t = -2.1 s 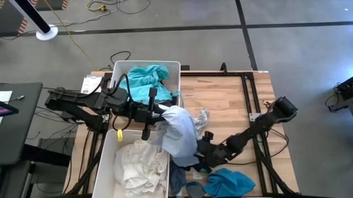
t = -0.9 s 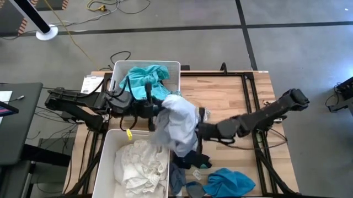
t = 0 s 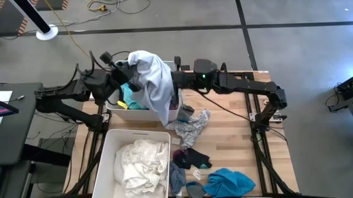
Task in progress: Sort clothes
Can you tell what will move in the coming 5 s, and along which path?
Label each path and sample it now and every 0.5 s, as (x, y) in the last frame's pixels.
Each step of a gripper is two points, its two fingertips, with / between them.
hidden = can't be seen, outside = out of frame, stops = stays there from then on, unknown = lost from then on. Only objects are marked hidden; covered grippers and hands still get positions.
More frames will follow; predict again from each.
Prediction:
light blue shirt: (153, 83) (151, 75) (151, 81) (154, 88) (156, 92) stops
robot's left gripper: (137, 58)/(137, 58) (131, 63)/(131, 63) (131, 70)/(131, 70) (136, 82)/(136, 83) (144, 90)/(146, 93) (147, 91)/(150, 101) (157, 94)/(159, 105) (166, 94)/(167, 104) (160, 92)/(160, 94) (146, 89)/(146, 90) (144, 93)/(144, 94)
robot's right gripper: (155, 81)/(155, 81) (163, 65)/(163, 65) (164, 72)/(164, 72) (163, 85)/(163, 85) (164, 95)/(164, 95) (163, 99)/(163, 99) (160, 96)/(160, 96) (161, 99)/(160, 99) (163, 101)/(162, 99) (167, 104)/(166, 98) (175, 119)/(173, 113)

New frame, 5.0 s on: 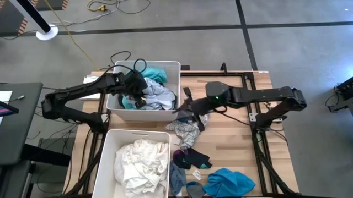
robot's left gripper: (144, 93)/(144, 94) (145, 89)/(147, 93) (141, 82)/(145, 90) (149, 93)/(149, 105) (149, 129)/(146, 143) (154, 153)/(150, 166) (156, 166)/(152, 178) (157, 168)/(152, 181) (158, 171)/(153, 183) stops
robot's right gripper: (175, 119)/(173, 113) (179, 130)/(176, 123) (184, 130)/(181, 124) (194, 132)/(192, 126) (201, 134)/(200, 128) (198, 137)/(197, 132) (197, 138)/(194, 128) (198, 134)/(196, 125) (197, 134)/(195, 125) (193, 137)/(191, 130) (194, 135)/(194, 134)

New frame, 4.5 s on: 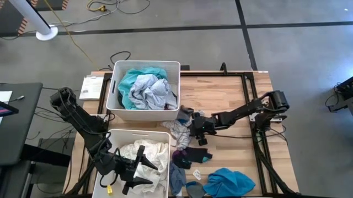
white striped cloth: (184, 130) (186, 132) (188, 135) (191, 132) (192, 130) (194, 127) (196, 125) (197, 126) (192, 125) (187, 123) (186, 124)
robot's left gripper: (158, 171)/(153, 183) (158, 171)/(153, 183) (158, 171)/(153, 183) (158, 171)/(153, 183) (158, 170)/(154, 183) (160, 161)/(158, 174) (166, 144)/(167, 157) (172, 130)/(174, 147) (177, 124)/(179, 141) (184, 125)/(187, 141) (178, 137)/(182, 152)
robot's right gripper: (193, 137)/(191, 130) (194, 135)/(194, 134) (196, 134)/(196, 133) (198, 131)/(198, 131) (200, 130)/(199, 129) (201, 126)/(201, 126) (204, 123)/(204, 123) (206, 124)/(206, 123) (201, 122)/(201, 122) (193, 122)/(193, 122) (194, 123)/(194, 122)

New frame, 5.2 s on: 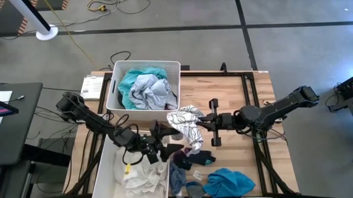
white striped cloth: (186, 124) (185, 122) (181, 121) (179, 123) (171, 131) (158, 141) (144, 150) (137, 155) (135, 160) (134, 162) (134, 164)
robot's left gripper: (180, 134)/(184, 148) (183, 130)/(186, 142) (186, 124)/(189, 138) (186, 122)/(188, 129) (182, 133)/(182, 134) (172, 143)/(172, 144) (155, 150)/(155, 152) (148, 158)/(148, 159) (143, 167)/(143, 169) (144, 165)/(144, 167) (146, 165)/(145, 166)
robot's right gripper: (194, 123)/(194, 122) (192, 120)/(192, 120) (184, 122)/(184, 122) (179, 126)/(179, 126) (180, 129)/(179, 124) (183, 139)/(182, 127) (197, 149)/(194, 139) (203, 153)/(201, 145) (205, 154)/(203, 145) (204, 155)/(202, 146) (200, 158)/(198, 150)

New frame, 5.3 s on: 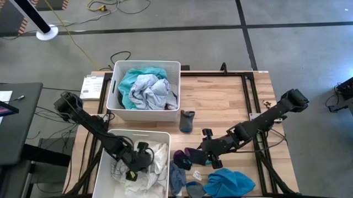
robot's left gripper: (146, 165)/(145, 166) (148, 162)/(146, 168) (148, 141)/(145, 152) (145, 125)/(144, 137) stops

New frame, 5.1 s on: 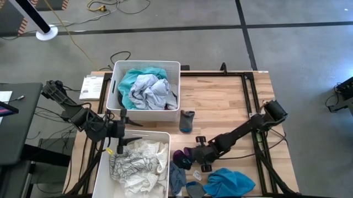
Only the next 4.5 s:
dark sock with purple toe: (197, 156) (199, 150) (196, 142) (187, 131) (182, 129) (182, 132) (181, 133) (179, 133) (174, 130) (159, 109)
robot's left gripper: (144, 127)/(143, 137) (143, 127)/(143, 137) (143, 127)/(143, 137) (145, 122)/(145, 133) (159, 120)/(160, 131) (173, 127)/(172, 138) (175, 130)/(174, 140) (180, 134)/(180, 140) (179, 135)/(179, 135) (161, 106)/(161, 106)
robot's right gripper: (198, 159)/(197, 154) (200, 151)/(199, 151) (200, 142)/(200, 142) (189, 129)/(189, 128) (186, 130)/(186, 130) (187, 133)/(187, 132) (187, 133)/(187, 133) (182, 134)/(182, 133) (183, 134)/(183, 133) (185, 137)/(183, 127)

